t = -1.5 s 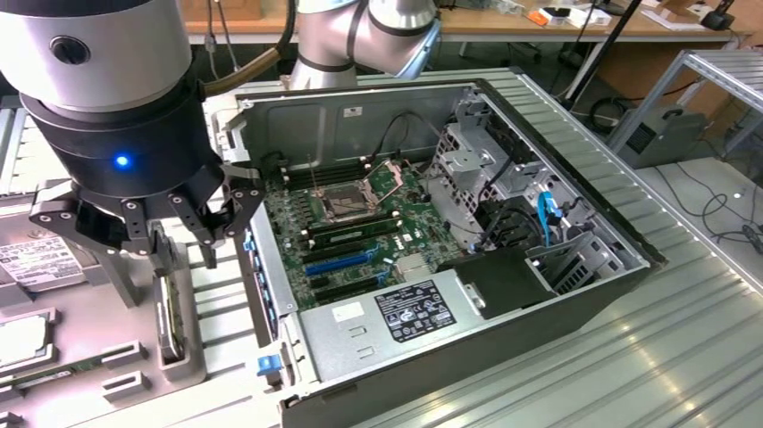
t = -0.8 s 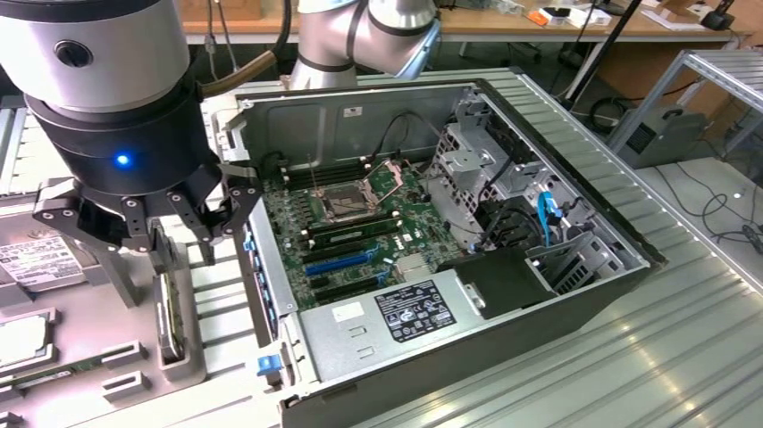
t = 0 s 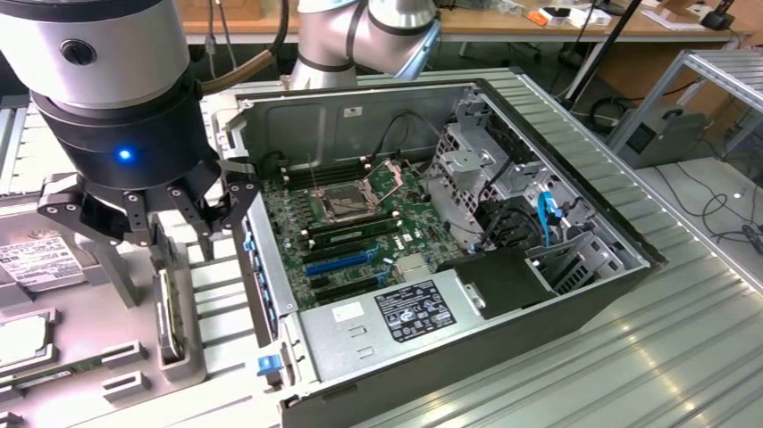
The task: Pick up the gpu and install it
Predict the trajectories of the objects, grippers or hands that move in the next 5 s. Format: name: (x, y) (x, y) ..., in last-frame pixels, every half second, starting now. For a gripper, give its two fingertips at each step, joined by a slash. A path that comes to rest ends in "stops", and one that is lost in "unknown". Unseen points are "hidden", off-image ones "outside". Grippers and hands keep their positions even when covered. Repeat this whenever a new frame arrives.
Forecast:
gripper: (208, 251)/(167, 258) (208, 249)/(167, 255) (207, 248)/(167, 254) (207, 246)/(168, 252) (207, 244)/(168, 250) (207, 242)/(168, 248) (206, 239)/(168, 245) (206, 237)/(168, 243) (205, 234)/(168, 239) stops

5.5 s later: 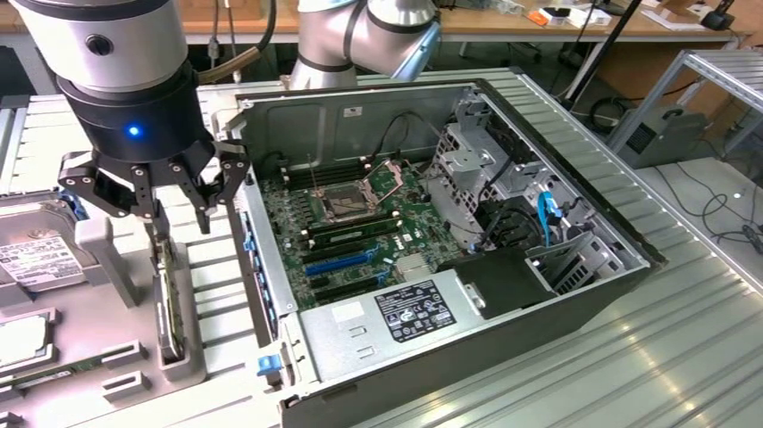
gripper: (204, 226)/(168, 232) (203, 224)/(167, 229) (197, 228)/(161, 233) (194, 231)/(158, 236) (193, 233)/(157, 238) (194, 235)/(158, 241) (194, 238)/(159, 243) (195, 240)/(160, 245) stops

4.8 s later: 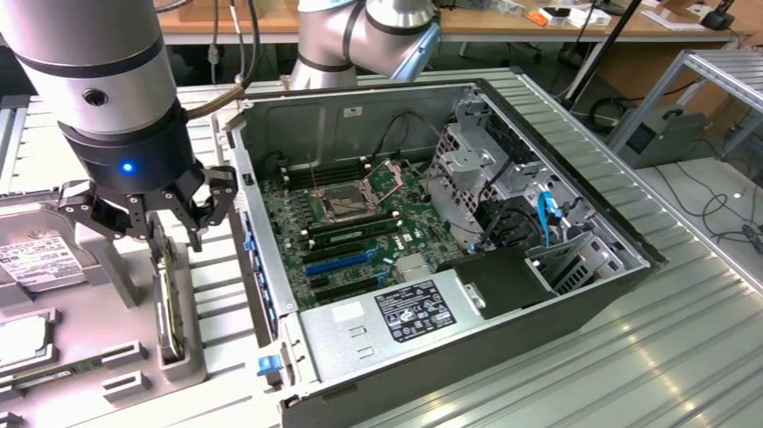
gripper: (196, 245)/(162, 250) (197, 247)/(163, 252) (198, 248)/(164, 254) (198, 250)/(164, 256) (199, 252)/(165, 258) (195, 255)/(162, 260) (187, 259)/(153, 265) (180, 267)/(146, 273) (179, 273)/(146, 279) (179, 279)/(146, 285) (179, 284)/(147, 290)

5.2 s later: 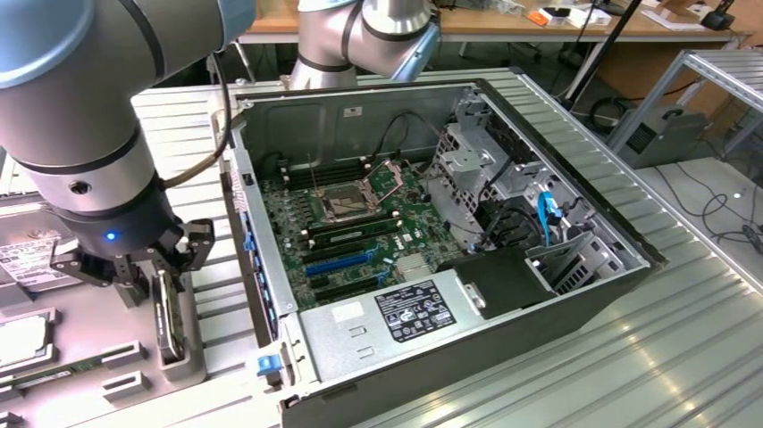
graphics card: (169, 304) (169, 304) (168, 305) (166, 307) (166, 307) (165, 306) (163, 304) (161, 302) (159, 299) (158, 297) (156, 293)
gripper: (180, 286)/(148, 292) (181, 288)/(149, 295) (174, 290)/(157, 294) (174, 290)/(157, 294) (174, 290)/(157, 294) (173, 288)/(156, 291) (171, 284)/(154, 288) (170, 281)/(152, 284) (169, 277)/(150, 280) (167, 273)/(149, 277) (165, 268)/(146, 271)

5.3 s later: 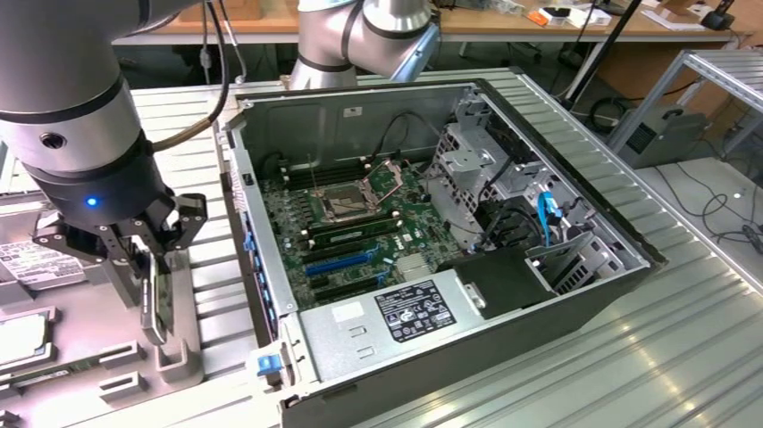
graphics card: (155, 291) (154, 289) (152, 286) (152, 284) (150, 282) (149, 280) (148, 278) (147, 276) (146, 274) stops
gripper: (164, 267)/(145, 270) (163, 264)/(144, 267) (162, 260)/(142, 263) (161, 258)/(141, 261) (159, 255)/(140, 258) (158, 252)/(138, 255) (158, 251)/(137, 254) (156, 248)/(136, 251) (155, 246)/(135, 249) stops

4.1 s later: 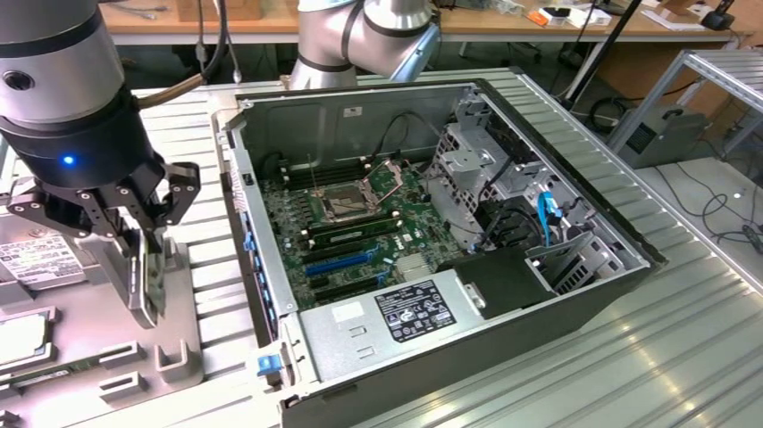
graphics card: (145, 273) (145, 271) (144, 269) (142, 266) (140, 262) (138, 258) (136, 254) (135, 250) (133, 247) (132, 243) (130, 240)
gripper: (155, 245)/(135, 249) (154, 243)/(133, 246) (153, 240)/(132, 244) (151, 236)/(130, 240) (150, 233)/(128, 236) (148, 228)/(126, 231) (146, 224)/(124, 227) (144, 220)/(122, 223) (142, 216)/(120, 219) (140, 211)/(117, 214) (139, 207)/(115, 210)

